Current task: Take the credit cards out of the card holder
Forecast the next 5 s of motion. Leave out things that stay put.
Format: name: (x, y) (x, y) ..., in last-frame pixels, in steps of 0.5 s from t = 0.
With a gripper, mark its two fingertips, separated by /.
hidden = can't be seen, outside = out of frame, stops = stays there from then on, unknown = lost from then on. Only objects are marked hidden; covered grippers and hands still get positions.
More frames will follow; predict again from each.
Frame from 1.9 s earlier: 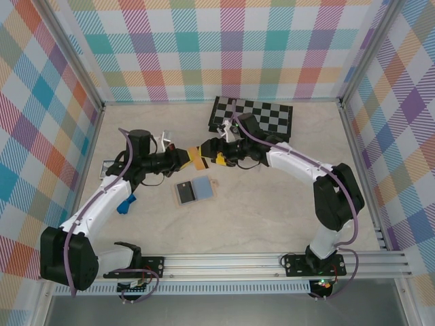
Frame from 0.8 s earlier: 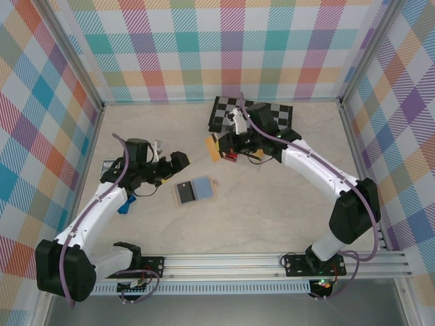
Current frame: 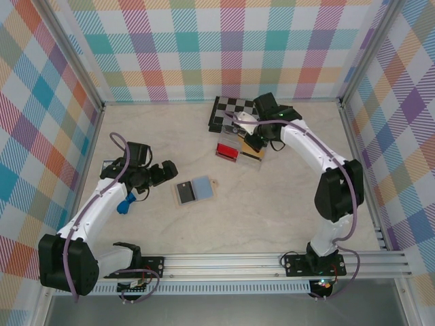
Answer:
robot's right gripper: (251, 139)/(251, 139) (253, 145)/(253, 145) (257, 149)/(257, 149) (255, 146)/(255, 146) (256, 144)/(256, 144) (256, 148)/(256, 148) (255, 148)/(256, 147) (257, 144)/(259, 141) (258, 144)/(260, 142) (258, 146)/(259, 143) (257, 141)/(259, 139)

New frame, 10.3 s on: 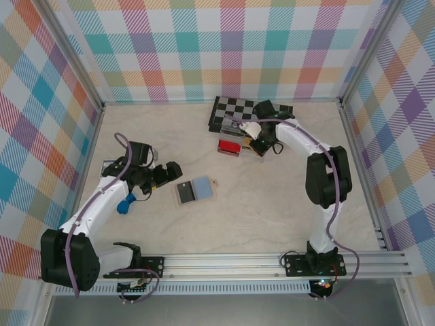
robot's left gripper: (158, 181)/(179, 174) (159, 180)/(179, 172) (161, 181)/(181, 172) (163, 182)/(182, 173) (163, 182)/(182, 173) (163, 183)/(182, 174) (165, 188)/(183, 179) (176, 193)/(183, 189) (179, 193)/(181, 191) (181, 192)/(182, 191) (186, 190)/(187, 189)
robot's right gripper: (260, 147)/(260, 146) (262, 139)/(262, 139) (262, 139)/(262, 139) (263, 142)/(263, 142) (261, 143)/(262, 141) (260, 136)/(262, 133) (246, 140)/(254, 136) (206, 175)/(213, 174) (193, 181)/(197, 181) (194, 186)/(198, 186) (201, 188)/(202, 188)

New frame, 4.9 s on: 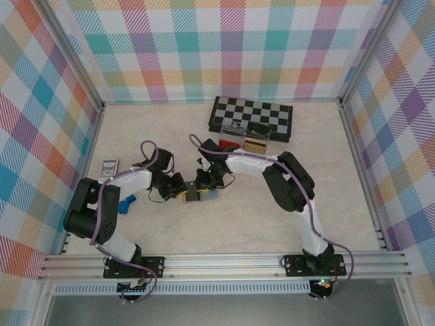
black credit card: (192, 192) (192, 191) (192, 191) (193, 191) (194, 191) (197, 191) (200, 192) stops
tan card holder with blue sleeves: (200, 190) (201, 190) (201, 191) (202, 191) (203, 191) (205, 191) (209, 192) stops
robot's left gripper: (185, 190)/(186, 190) (186, 189)/(187, 189) (186, 186)/(188, 186) (188, 187)/(188, 187) (189, 187)/(190, 187) (188, 185)/(190, 184) (191, 186)/(192, 185) (193, 188)/(193, 188) (196, 182)/(196, 182) (197, 189)/(197, 189) (197, 189)/(197, 189)
robot's right gripper: (199, 188)/(201, 188) (206, 188)/(206, 188) (203, 188)/(206, 188) (202, 187)/(205, 187) (203, 188)/(204, 189) (205, 187)/(205, 187) (211, 188)/(211, 188) (213, 189)/(213, 189) (213, 189)/(213, 189) (214, 187)/(214, 187) (209, 184)/(213, 185)

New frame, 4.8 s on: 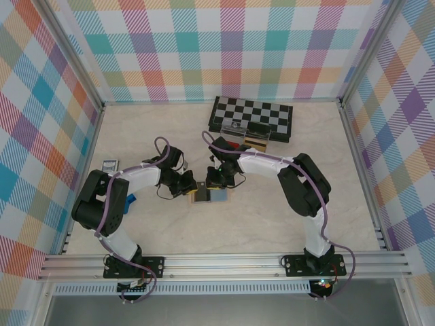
black credit card: (202, 192) (202, 192) (203, 191) (206, 190) (208, 190) (208, 190) (207, 190) (209, 183) (213, 172) (212, 164) (213, 159)
robot's left gripper: (197, 189)/(197, 189) (197, 189)/(197, 189) (197, 189)/(197, 188) (195, 189)/(198, 188) (195, 188)/(197, 187) (199, 187)/(200, 187) (199, 189)/(200, 189) (198, 189)/(200, 188) (198, 175)/(209, 167) (209, 163)/(212, 156) (213, 156)/(213, 156)
robot's right gripper: (211, 185)/(213, 185) (209, 187)/(214, 187) (210, 189)/(211, 189) (214, 186)/(214, 186) (217, 185)/(217, 185) (215, 185)/(217, 185) (212, 186)/(215, 187) (221, 183)/(221, 184) (222, 171)/(222, 171) (220, 160)/(220, 160) (218, 156)/(219, 158)

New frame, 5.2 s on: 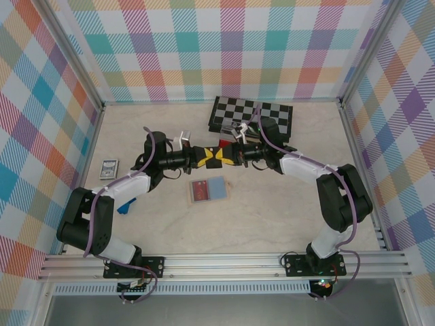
black credit card: (213, 158) (226, 146) (256, 122) (261, 120) (263, 126) (263, 130) stops
robot's left gripper: (213, 155)/(213, 155) (193, 166)/(206, 157) (165, 175)/(186, 167) (166, 172)/(187, 165) (165, 176)/(186, 168) (167, 177)/(187, 170) (168, 178)/(188, 171) (168, 181)/(188, 174) (171, 188)/(191, 179) (164, 189)/(184, 179) (157, 189)/(177, 177)
robot's right gripper: (217, 155)/(217, 155) (232, 142)/(232, 142) (262, 113)/(262, 113) (262, 117)/(262, 117) (266, 122)/(266, 122) (266, 131)/(266, 131) (265, 131)/(266, 129) (260, 127)/(264, 123) (248, 133)/(255, 132) (214, 175)/(227, 172) (202, 186)/(215, 182)

